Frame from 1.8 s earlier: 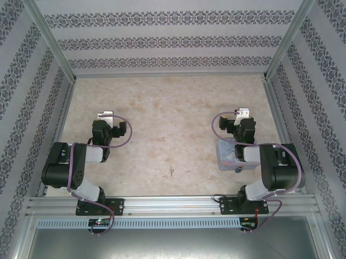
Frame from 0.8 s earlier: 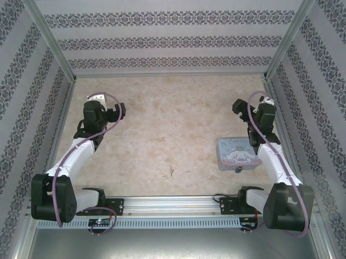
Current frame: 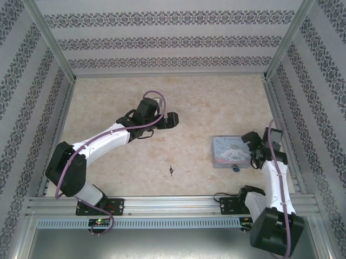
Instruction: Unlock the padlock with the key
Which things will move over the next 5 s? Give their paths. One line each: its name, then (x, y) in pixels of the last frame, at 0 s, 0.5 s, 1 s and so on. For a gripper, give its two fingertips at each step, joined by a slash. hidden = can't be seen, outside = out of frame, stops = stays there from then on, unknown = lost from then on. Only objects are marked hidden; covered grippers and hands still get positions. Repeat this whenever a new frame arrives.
blue cartoon tin box: (232, 152) (206, 144) (183, 138) (180, 135) (177, 133) stops
small blue padlock: (236, 169) (206, 160) (182, 152) (179, 150) (176, 148) (175, 147) hidden hidden hidden hidden hidden
robot's left gripper: (159, 121)/(176, 119) (164, 137)/(181, 134) (168, 136)/(183, 132) (159, 131)/(175, 126) (152, 126)/(167, 120) (141, 126)/(157, 119) (133, 124)/(148, 116) (133, 127)/(148, 119) (133, 127)/(148, 119) (136, 130)/(150, 122) (154, 130)/(163, 123)
robot's right gripper: (247, 139)/(256, 156) (211, 139)/(224, 152) (188, 130)/(203, 140) (179, 120)/(193, 131) (194, 113)/(206, 126) (175, 155)/(190, 158) (163, 170)/(174, 168) (168, 171)/(176, 169) (170, 171)/(173, 170) (174, 162)/(174, 161) (186, 139)/(186, 139)

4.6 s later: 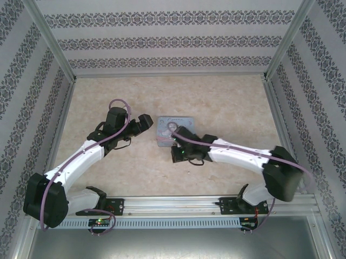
small metal keys on ring: hidden hidden (179, 135) (179, 134) (178, 130) (177, 123) (176, 115) (176, 111) (175, 113) (175, 115) (175, 119)
robot's left gripper: (137, 130)/(151, 121) (160, 129)/(167, 124) (175, 125)/(179, 123) (177, 128)/(181, 126) (179, 129)/(180, 128) (179, 128)/(179, 128) (176, 110)/(176, 110) (176, 107)/(176, 107) (177, 107)/(177, 107) (177, 107)/(177, 107) (174, 111)/(178, 104)
robot's right gripper: (174, 155)/(175, 155) (186, 138)/(186, 138) (182, 135)/(182, 135) (181, 134)/(181, 134) (181, 134)/(181, 134) (182, 131)/(188, 135) (187, 114)/(193, 119) (179, 109)/(182, 112) (175, 111)/(177, 113) (176, 113)/(176, 114) (177, 116)/(177, 117)

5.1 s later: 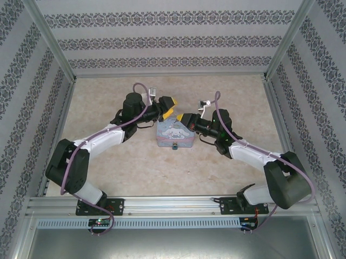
small blue padlock: (175, 147) (175, 147) (175, 147) (175, 147) (175, 147) hidden hidden hidden hidden hidden (176, 138)
small metal keys on ring: (175, 119) (176, 119) (172, 122) (183, 119) (185, 114) (181, 115) (181, 117) stops
robot's left gripper: (173, 110)/(177, 103) (172, 114)/(175, 109) (173, 113)/(176, 109) (163, 120)/(168, 116) (167, 155)/(172, 155) (168, 147)/(174, 148) (172, 146)/(178, 147) (178, 143)/(184, 144) (179, 142)/(185, 140) stops
robot's right gripper: (178, 117)/(178, 117) (178, 117)/(178, 117) (175, 120)/(175, 120) (185, 117)/(186, 117) (188, 112)/(188, 113) (183, 113)/(183, 113) (182, 116)/(182, 116) stops

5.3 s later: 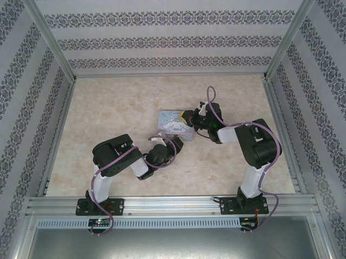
small metal keys on ring: (178, 117) (180, 116) (190, 120) (188, 140) (187, 149) (186, 146) (186, 143) (185, 141) stops
robot's right gripper: (180, 115)/(180, 116) (182, 114)/(182, 114) (192, 120)/(192, 121) (191, 141)/(191, 141) (189, 148)/(189, 148) (189, 147)/(189, 147) (188, 142)/(188, 143) (187, 140)/(187, 140) stops

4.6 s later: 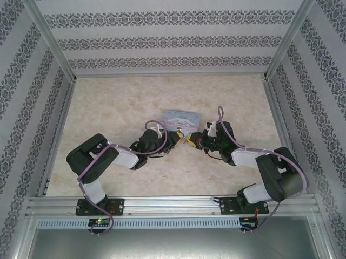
blue cartoon tin box: (181, 125) (181, 124) (181, 123) (179, 122) (178, 121) (175, 125) (172, 129) (171, 132) stops
small blue padlock: (181, 133) (180, 133) (180, 131) (178, 129) (178, 129) (176, 132) (174, 136) (172, 139) stops
small metal keys on ring: (185, 140) (184, 140) (184, 137) (183, 134) (183, 133) (181, 138) (179, 143) (178, 147) stops
robot's left gripper: (181, 137)/(182, 136) (181, 136)/(181, 136) (182, 134)/(182, 134) (181, 132)/(181, 132) (180, 131)/(180, 131) (179, 131)/(179, 131) (175, 139)/(175, 138) (174, 143)/(174, 143) stops
robot's right gripper: (187, 139)/(187, 139) (186, 138)/(186, 138) (186, 136)/(187, 136) (185, 133)/(185, 133) (185, 132)/(185, 132) (183, 132)/(183, 132) (181, 139)/(181, 140) (180, 146)/(180, 146) stops

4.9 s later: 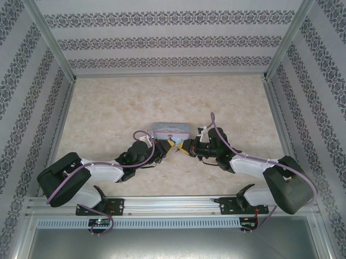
blue cartoon tin box: (171, 134) (170, 133) (169, 133) (169, 133) (168, 133) (166, 132) (166, 132) (165, 132) stops
small blue padlock: (172, 140) (170, 140) (169, 140) (169, 140) (168, 140) (168, 138) (168, 137) (167, 138) (166, 139) (164, 142) (162, 146)
small metal keys on ring: (177, 148) (178, 149) (177, 149) (174, 148) (173, 146) (172, 145) (172, 142) (171, 142) (170, 142) hidden hidden
robot's left gripper: (173, 145)/(173, 144) (171, 144)/(171, 144) (171, 144)/(171, 144) (171, 144)/(171, 144) (170, 144)/(170, 144) (170, 142)/(170, 142) (170, 141)/(170, 141) (171, 140)/(171, 139) (169, 142)/(169, 141) (165, 147)/(165, 147) (165, 149)/(165, 149)
robot's right gripper: (179, 147)/(179, 147) (182, 145)/(182, 146) (179, 147)/(179, 148) (176, 146)/(176, 146) (174, 145)/(175, 146) (174, 143)/(174, 144) (176, 141)/(176, 141) (173, 139)/(173, 139) (172, 140)/(172, 141) (173, 137)/(177, 145) (177, 148)/(181, 151)

